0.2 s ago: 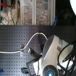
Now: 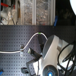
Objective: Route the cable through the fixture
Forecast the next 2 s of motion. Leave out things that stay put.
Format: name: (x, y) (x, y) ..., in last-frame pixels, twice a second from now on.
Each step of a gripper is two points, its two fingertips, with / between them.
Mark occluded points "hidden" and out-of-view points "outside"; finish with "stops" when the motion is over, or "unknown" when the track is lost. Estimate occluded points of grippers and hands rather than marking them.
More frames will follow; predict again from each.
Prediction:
white cable with green marker: (39, 33) (38, 31) (38, 30) (36, 28) (35, 27)
robot's right gripper: (44, 56)/(45, 56) (44, 52)/(45, 52) (44, 51)/(44, 51) (41, 49)/(42, 49) (41, 46)/(41, 46)

